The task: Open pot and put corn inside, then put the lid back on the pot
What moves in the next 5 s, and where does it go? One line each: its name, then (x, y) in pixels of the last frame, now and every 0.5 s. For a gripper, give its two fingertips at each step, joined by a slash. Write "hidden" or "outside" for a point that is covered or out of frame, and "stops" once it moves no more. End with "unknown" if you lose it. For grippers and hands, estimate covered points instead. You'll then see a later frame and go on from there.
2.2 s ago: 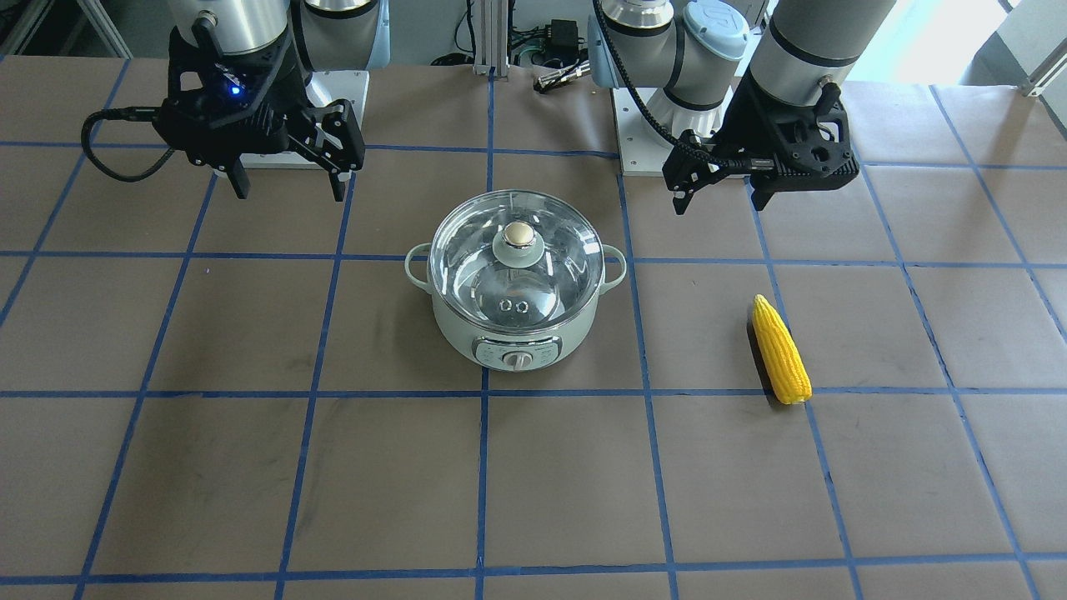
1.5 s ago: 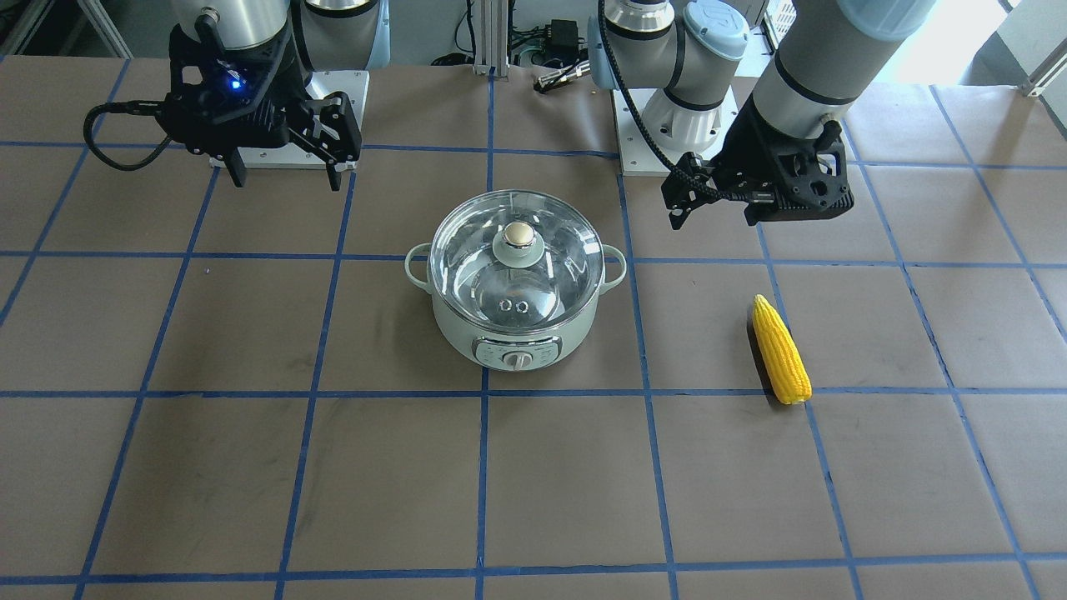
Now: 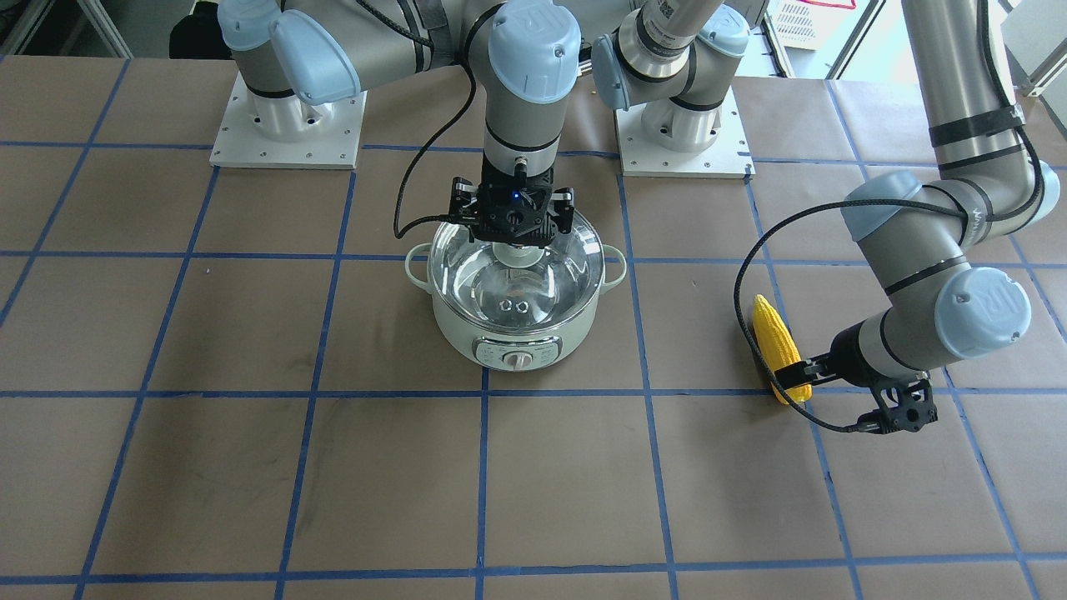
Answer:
glass pot lid: (517, 258) (517, 258) (517, 259) (518, 260) (506, 261) (378, 253) (301, 248) (282, 244) stops
yellow corn cob: (780, 350) (780, 350) (779, 345) (776, 336) (767, 328) (701, 328) (616, 315) (544, 286) (527, 275) stops
robot's left gripper: (836, 370)/(782, 383) (812, 366)/(760, 377) (795, 369)/(766, 371) (796, 364)/(776, 364) (779, 349)/(759, 349) (720, 350)/(696, 349) (632, 337)/(600, 336) (548, 296)/(516, 293) (539, 274)/(512, 269) (547, 275)/(523, 272) (545, 283)/(521, 282)
robot's right gripper: (536, 248)/(472, 241) (541, 249)/(482, 243) (537, 250)/(488, 245) (535, 248)/(501, 244) (521, 235)/(485, 232) (388, 223)/(345, 221) (305, 222)/(259, 221) (296, 215)/(250, 213) stops

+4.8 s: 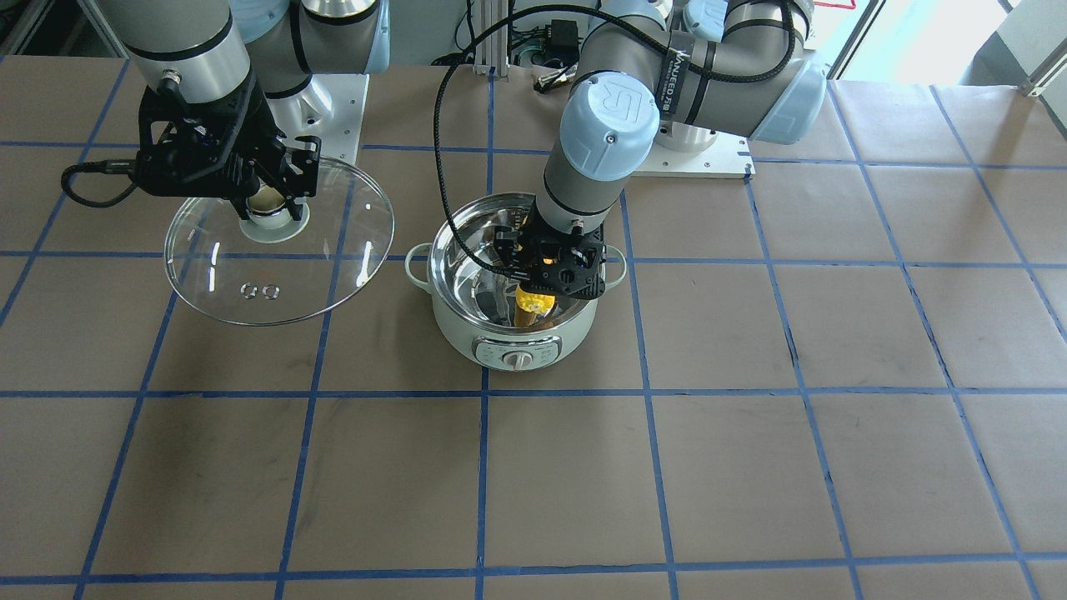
glass pot lid: (278, 242) (279, 240) (282, 239) (288, 241) (343, 245) (434, 251) (495, 254) (513, 255) stops
robot's left gripper: (546, 280)/(522, 278) (546, 285)/(520, 284) (563, 282)/(503, 285) (569, 286)/(505, 289) (594, 245)/(514, 243) (708, 154)/(614, 153) (784, 148)/(693, 150) (809, 162)/(724, 169) (799, 184)/(715, 190) (773, 197)/(690, 193) (772, 206)/(690, 201)
robot's right gripper: (293, 213)/(247, 211) (295, 213)/(249, 211) (295, 211)/(249, 209) (296, 212)/(250, 210) (352, 216)/(308, 214) (459, 229)/(419, 224) (519, 237)/(483, 231) (531, 241)/(496, 233) (535, 243)/(501, 239) stops

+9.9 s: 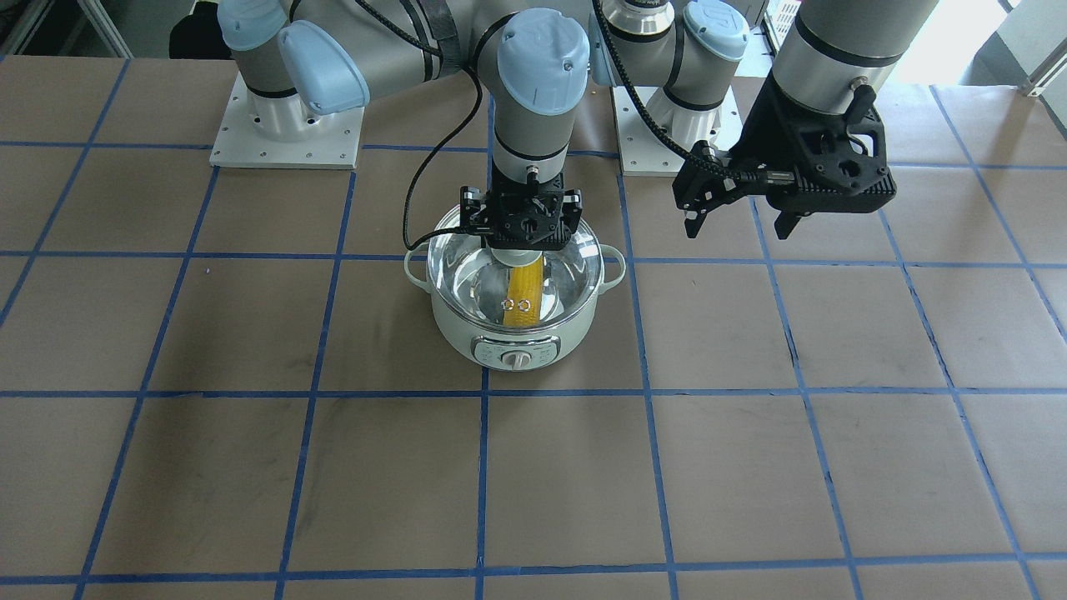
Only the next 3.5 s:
robot's right gripper: (543, 249)/(481, 246) (531, 250)/(497, 248) (532, 250)/(497, 247) (532, 251)/(498, 249) (540, 249)/(482, 246) (522, 232)/(451, 229) (396, 206)/(312, 207) (331, 197)/(243, 200)

